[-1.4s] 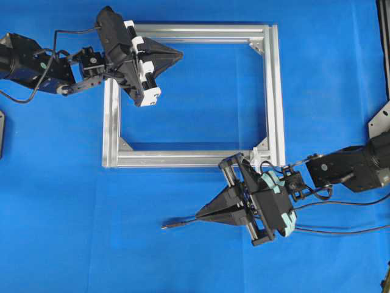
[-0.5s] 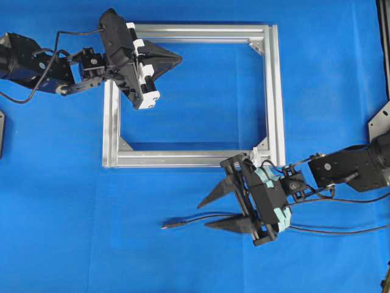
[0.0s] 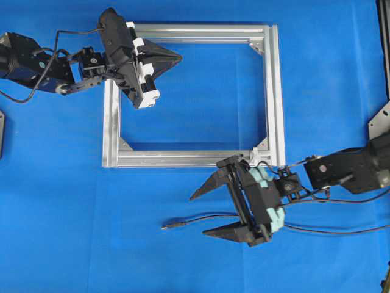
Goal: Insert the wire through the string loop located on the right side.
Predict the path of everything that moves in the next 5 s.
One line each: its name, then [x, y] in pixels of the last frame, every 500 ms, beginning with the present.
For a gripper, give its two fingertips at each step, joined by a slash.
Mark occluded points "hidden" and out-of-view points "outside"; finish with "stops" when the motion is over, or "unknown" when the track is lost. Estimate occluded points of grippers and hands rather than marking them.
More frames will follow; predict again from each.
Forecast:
black wire with plug: [274, 224] [274, 223] [274, 222] [274, 220] [274, 217] [274, 216] [275, 215] [275, 215] [275, 215] [281, 211] [304, 192]
robot's right gripper: [206, 239]/[191, 197] [197, 238]/[187, 199] [195, 234]/[187, 199] [190, 218]/[190, 217] [190, 218]/[190, 217] [194, 218]/[194, 217] [194, 218]/[194, 217] [194, 218]/[194, 217] [194, 218]/[194, 217] [200, 216]/[199, 215] [258, 193]/[258, 192]

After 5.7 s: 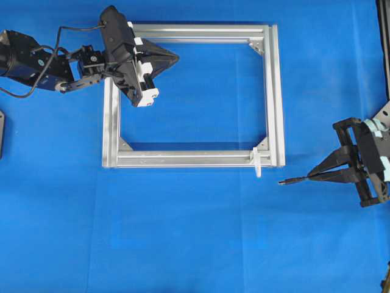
black wire with plug: [334, 174] [331, 157] [330, 156] [330, 156] [330, 156] [330, 156] [327, 157] [320, 160] [311, 163] stops
robot's left gripper: [177, 58]/[177, 60] [177, 57]/[178, 59] [177, 57]/[178, 60] [177, 57]/[178, 60] [177, 57]/[178, 60] [177, 57]/[178, 59] [177, 57]/[178, 59] [177, 57]/[178, 59] [178, 56]/[179, 59] [182, 71]/[183, 73] [187, 144]/[187, 146]
robot's right gripper: [313, 178]/[312, 177] [305, 161]/[305, 160] [304, 158]/[303, 157] [304, 158]/[303, 157] [304, 158]/[303, 157] [304, 158]/[303, 157] [303, 158]/[303, 157] [285, 159]/[285, 158] [261, 162]/[261, 161] stops

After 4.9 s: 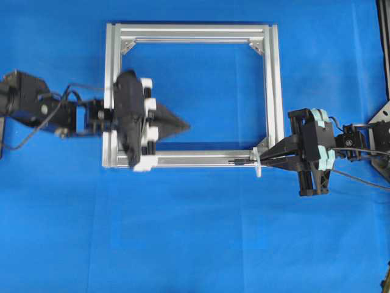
robot's left gripper: [188, 123]/[188, 126] [184, 170]/[183, 173] [217, 163]/[217, 166] [248, 157]/[248, 160] [248, 152]/[247, 177] [245, 146]/[245, 186] [244, 147]/[244, 186] [244, 148]/[244, 186] [244, 152]/[244, 183] [244, 161]/[245, 167] [244, 161]/[245, 167]
robot's right gripper: [260, 162]/[260, 161] [260, 162]/[260, 161] [260, 162]/[260, 161] [260, 162]/[260, 161] [260, 162]/[260, 161] [260, 162]/[260, 161] [260, 162]/[260, 161] [261, 162]/[260, 161] [260, 162]/[260, 161] [261, 162]/[260, 161] [264, 177]/[261, 148]

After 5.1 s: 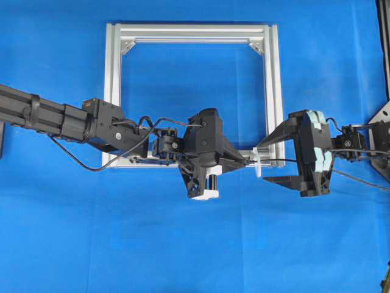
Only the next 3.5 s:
black wire with plug: [310, 164] [288, 168] [267, 173] [254, 169] [240, 166] [238, 163] stops
robot's left gripper: [245, 161]/[245, 167] [223, 159]/[223, 165] [160, 157]/[159, 163] [109, 152]/[109, 158] [91, 149]/[90, 155] [94, 140]/[91, 168] [94, 135]/[88, 173] [88, 122]/[82, 164]
robot's right gripper: [264, 183]/[261, 143] [265, 184]/[261, 143] [263, 184]/[259, 143] [262, 184]/[259, 143] [265, 184]/[262, 143] [266, 184]/[263, 144] [269, 184]/[266, 142] [286, 182]/[279, 135]

